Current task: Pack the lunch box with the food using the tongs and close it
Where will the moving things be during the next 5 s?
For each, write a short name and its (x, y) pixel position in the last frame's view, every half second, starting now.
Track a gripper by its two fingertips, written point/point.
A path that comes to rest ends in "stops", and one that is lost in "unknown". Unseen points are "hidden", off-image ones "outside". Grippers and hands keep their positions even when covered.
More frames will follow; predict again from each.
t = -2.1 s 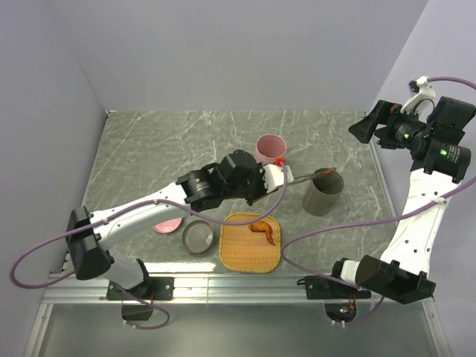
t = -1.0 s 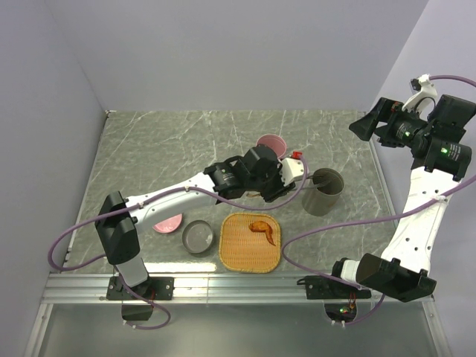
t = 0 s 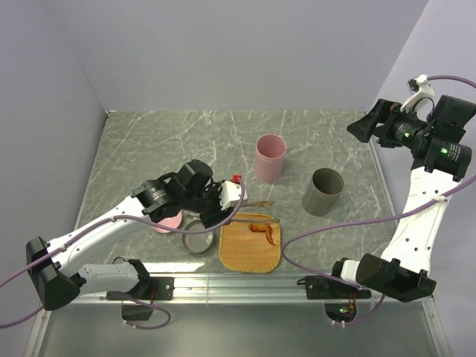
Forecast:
metal tongs: (234, 213) (224, 222) (226, 220) (227, 223) (227, 228) (224, 228) (224, 226) (234, 212) (260, 188) (286, 173) (296, 175)
orange chicken wing: (263, 231) (263, 231) (263, 231) (263, 232) (262, 237) (259, 235) (258, 231) (270, 215) (300, 189) (326, 173) (335, 178)
robot's left gripper: (227, 208)/(230, 222) (217, 215)/(219, 229) (220, 213)/(221, 226) (222, 215)/(223, 227) (223, 225)/(222, 233) (221, 224)/(221, 232) (218, 223)/(219, 231) (224, 209)/(225, 217) (258, 182)/(260, 189) (285, 168)/(288, 174) (290, 175)/(293, 181)
robot's right gripper: (349, 127)/(372, 130) (348, 127)/(371, 130) (348, 127)/(371, 130) (348, 127)/(371, 130) (348, 127)/(371, 130) (348, 128)/(370, 131) (348, 128)/(370, 131) (348, 128)/(370, 131) (353, 121)/(377, 126) (373, 116)/(395, 124) (374, 116)/(396, 125)

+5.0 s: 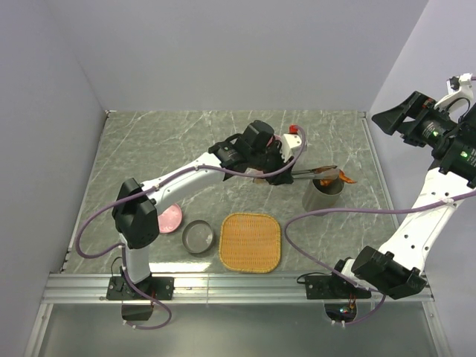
metal tongs: (296, 176) (297, 173) (284, 160) (205, 127) (171, 147) (175, 153) (186, 154) (191, 158) stops
orange chicken wing: (335, 177) (327, 188) stops
robot's left gripper: (290, 175)/(293, 181) (288, 172)/(293, 183) (276, 159)/(281, 171) (196, 129)/(206, 137) (158, 151)/(169, 155) (167, 155)/(178, 157) (176, 157)/(190, 161) (180, 157)/(197, 165) (183, 196)/(184, 218) (193, 235)/(186, 254) (198, 250)/(194, 258)
robot's right gripper: (374, 116)/(396, 125) (374, 117)/(395, 125) (372, 120)/(394, 128) (361, 142)/(383, 148) (354, 155)/(378, 157) (339, 161)/(364, 160) (328, 159)/(352, 156) (322, 159)/(345, 154) (312, 168)/(334, 162) stops

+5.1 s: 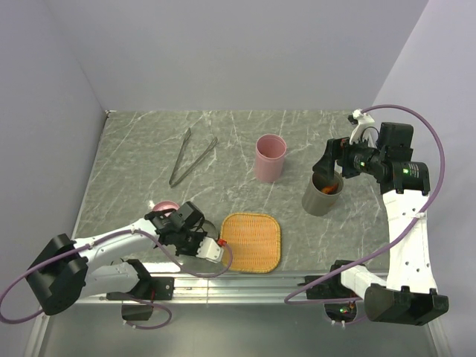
grey round lid: (202, 236) (209, 212) (219, 156) (225, 126) (230, 121) (232, 122) (231, 123) (243, 120) (279, 125) (317, 146) (329, 172)
robot's left gripper: (199, 250)/(197, 254) (209, 234)/(209, 234) (220, 166)/(220, 166) (225, 134)/(225, 134) (229, 132)/(229, 132) (233, 134)/(233, 134) (235, 136)/(235, 136) (237, 136)/(238, 141) (222, 120)/(236, 138) (201, 133)/(222, 146) (187, 140)/(210, 151)
robot's right gripper: (314, 167)/(336, 162) (313, 160)/(336, 156) (303, 127)/(314, 131) (277, 107)/(279, 115) (249, 111)/(249, 120) (236, 120)/(235, 126) (237, 121)/(236, 125) (241, 122)/(241, 122) (286, 105)/(286, 105) (326, 149)/(326, 148) (330, 175)/(330, 175)

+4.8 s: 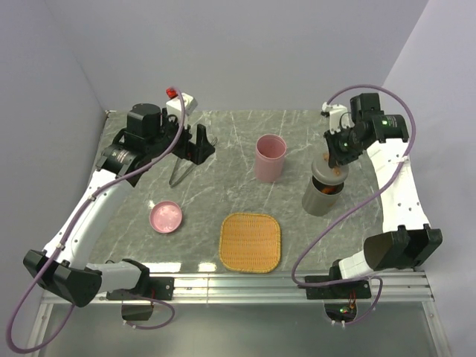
grey round lid: (329, 169) (327, 180) (328, 179) (328, 181) (327, 183) (329, 183) (334, 187) (338, 189) (335, 186) stops
grey cylindrical container: (323, 192) (323, 192) (323, 192) (323, 192) (323, 192) (324, 194) (328, 196) stops
robot's left gripper: (192, 137)/(214, 149) (184, 139)/(207, 150) (183, 139)/(206, 150) (183, 139)/(206, 150) (183, 140)/(205, 150) (181, 141)/(204, 151) (178, 153)/(200, 162) (164, 183)/(185, 196) (158, 208)/(174, 225) (161, 222)/(170, 236) (171, 221)/(177, 230)
robot's right gripper: (331, 165)/(332, 165) (328, 177)/(328, 176) (329, 176)/(330, 176) (329, 178)/(330, 178) (328, 181)/(328, 181) (330, 182)/(331, 182) (337, 187)/(337, 187) (340, 188)/(340, 188) (335, 185)/(340, 185) (330, 192)/(352, 190) (332, 174)/(359, 170)

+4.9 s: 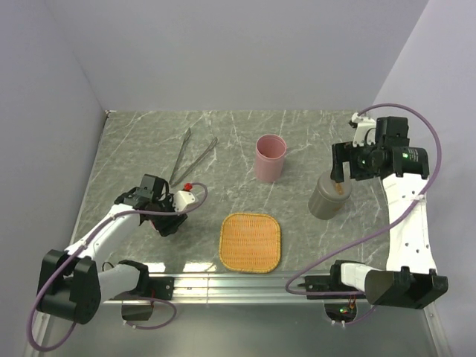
pink round lid: (166, 217) (166, 217) (174, 206) (187, 173) (200, 136) (202, 116) (197, 111) (196, 112) (194, 113) (204, 119) (229, 118)
robot's left gripper: (170, 221)/(176, 231) (174, 224)/(178, 231) (179, 223)/(179, 223) (202, 177)/(202, 177) (207, 148)/(207, 148) (205, 121)/(205, 121) (198, 117)/(198, 117) (197, 117)/(197, 117) (196, 117)/(196, 117) (197, 121)/(197, 122) (196, 131)/(203, 136)
robot's right gripper: (332, 176)/(359, 172) (329, 172)/(355, 167) (326, 165)/(351, 160) (306, 140)/(322, 140) (281, 123)/(289, 122) (243, 104)/(247, 108) (210, 100)/(214, 100) (201, 102)/(203, 101) (197, 107)/(198, 106) (198, 111)/(198, 111) (232, 114)/(232, 114)

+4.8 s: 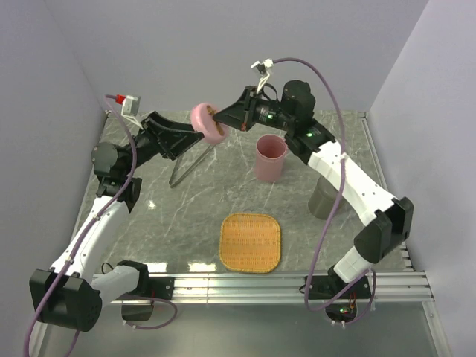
pink round lid: (210, 123) (255, 115) (273, 139) (272, 146) (273, 145) (272, 145) (273, 147) (276, 149) (287, 147) (311, 148) (328, 152)
pink cylindrical container: (270, 158) (270, 158) (270, 158) (270, 158) (270, 158) (270, 158) (272, 159) (275, 160) (285, 159) (307, 160) (323, 164)
robot's left gripper: (200, 127)/(202, 133) (192, 136)/(204, 141) (189, 142)/(203, 150) stops
robot's right gripper: (213, 116)/(213, 116) (259, 106)/(259, 106) (271, 132)/(271, 132) (271, 141)/(271, 141) (270, 138)/(270, 138) (271, 140)/(271, 140) (273, 143)/(273, 143) (274, 143)/(274, 143) (285, 142)/(285, 142) (312, 143)/(312, 143) (328, 147)/(328, 147)

